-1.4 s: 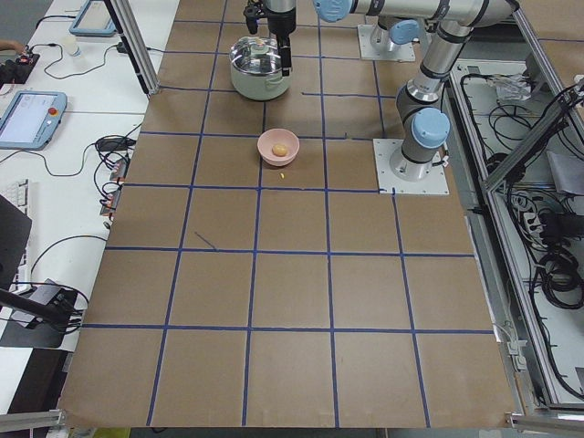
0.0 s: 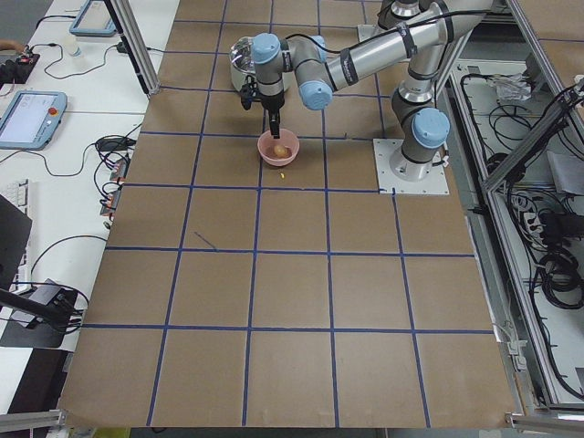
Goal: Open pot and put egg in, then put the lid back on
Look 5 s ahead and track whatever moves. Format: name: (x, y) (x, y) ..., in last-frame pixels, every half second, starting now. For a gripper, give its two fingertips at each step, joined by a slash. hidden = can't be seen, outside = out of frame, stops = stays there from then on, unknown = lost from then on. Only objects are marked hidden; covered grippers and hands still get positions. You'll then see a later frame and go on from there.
glass pot lid: (257, 55) (257, 55) (257, 55) (257, 55) (257, 55) (257, 55) (258, 55) (258, 55) (259, 55) (259, 49) (257, 31)
robot's left gripper: (278, 137)/(277, 118) (276, 147)/(279, 128) (272, 150)/(278, 132) (276, 153)/(285, 136) (278, 155)/(287, 138) (277, 155)/(288, 139) (275, 155)/(289, 141) (273, 157)/(288, 144) stops
robot's right gripper: (267, 2)/outside (262, 6)/outside (254, 24)/(254, 10) (255, 38)/(256, 25) (256, 45)/(257, 33) (257, 50)/(257, 38) (257, 52)/(257, 40) (258, 53)/(259, 42) (260, 54)/(260, 44) (259, 53)/(260, 47) (256, 46)/(256, 39)

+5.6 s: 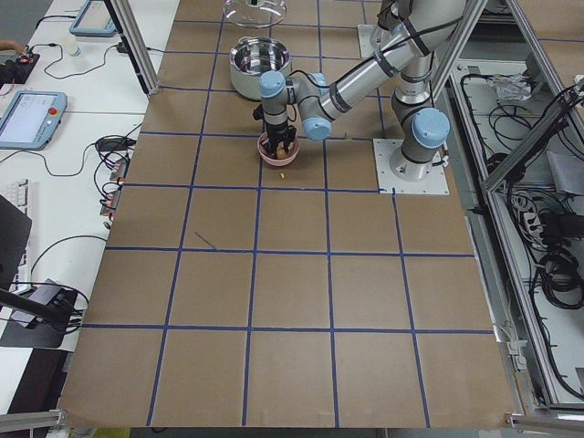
brown egg: (281, 152) (277, 143) (273, 133) (269, 121) (264, 86) (262, 79) (259, 73) (257, 68) hidden hidden hidden
robot's left gripper: (277, 157)/(286, 152) (275, 156)/(285, 151) (271, 148)/(280, 142) (265, 127)/(273, 120) (262, 94)/(266, 85) (260, 70)/(263, 61) (256, 66)/(259, 59) (255, 73)/(258, 65) (251, 67)/(256, 55) (257, 68)/(260, 52) (283, 65)/(283, 47)
robot's right gripper: (254, 7)/(256, 0) outside outside outside outside outside outside outside outside outside (254, 9)/(254, 3)

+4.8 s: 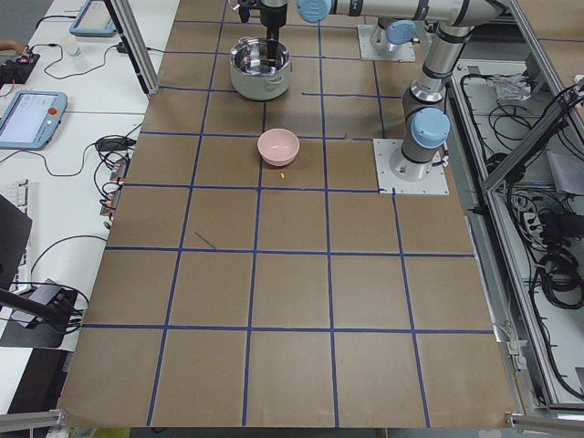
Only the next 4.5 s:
glass pot lid: hidden (254, 37) (255, 41) (256, 48) (255, 48) (254, 46) (253, 47) stops
robot's left gripper: (272, 67)/(273, 50) (287, 66)/(286, 48) (285, 68)/(285, 50) (281, 67)/(282, 48) stops
robot's right gripper: outside (253, 23)/(253, 16) (258, 42)/(257, 35) (258, 47)/(257, 39) (256, 46)/(255, 38) (256, 45)/(254, 38) (252, 46)/(251, 38) (252, 45)/(250, 36) (248, 39)/(247, 30) (243, 2)/outside

